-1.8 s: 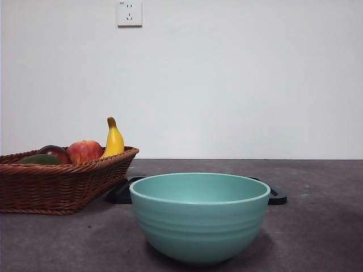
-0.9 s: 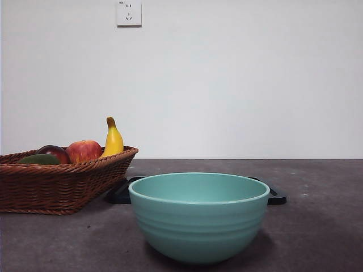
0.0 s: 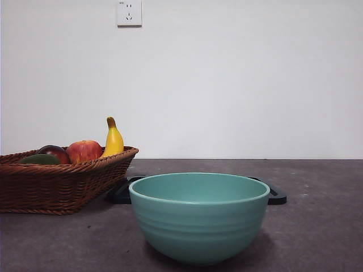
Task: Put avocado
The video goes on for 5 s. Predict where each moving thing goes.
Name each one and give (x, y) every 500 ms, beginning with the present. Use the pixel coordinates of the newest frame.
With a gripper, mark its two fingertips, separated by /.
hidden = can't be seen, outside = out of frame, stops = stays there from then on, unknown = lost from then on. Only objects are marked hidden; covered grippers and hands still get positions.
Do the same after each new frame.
green avocado: (39, 169) (39, 169) (39, 169) (39, 169) (39, 169) (39, 169) (39, 169) (37, 169) (39, 149) (61, 65) (119, 45)
left gripper: outside outside outside (0, 57)/(23, 50) (11, 110)/(49, 107) (18, 149)/(62, 147) (20, 170)/(63, 169) (18, 179)/(58, 178) (20, 157)/(57, 159) (44, 64)/(86, 71) (99, 52)/(149, 50)

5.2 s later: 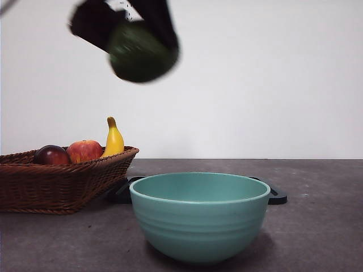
green avocado: (143, 52) (194, 135) (205, 193) (210, 207) (210, 207) (210, 207) (210, 207) (211, 207) (211, 201) (193, 125) (198, 156)
teal bowl: (200, 218) (200, 218) (200, 218) (200, 218) (200, 218) (200, 218) (200, 218) (200, 218) (200, 211) (182, 132) (191, 160)
left gripper: (124, 60)/(175, 58) (177, 136)/(228, 143) (188, 200)/(238, 207) (185, 168)/(239, 164) (120, 49)/(164, 25) (27, 57)/(62, 2) outside outside outside outside outside
right gripper: outside outside outside outside outside (298, 10)/(327, 56) (252, 87)/(283, 114) (211, 162)/(241, 167) (219, 188)/(226, 189) (210, 122)/(214, 123) (216, 153)/(219, 155)

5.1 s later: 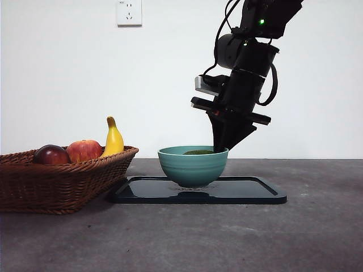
green avocado: (199, 162) (196, 165) (194, 168) stops
right gripper: (217, 159)/(220, 160) (214, 155)/(221, 156) (216, 121)/(232, 125) (253, 1)/(272, 14) (290, 0)/(308, 17) (295, 0)/(305, 8) outside outside outside outside outside

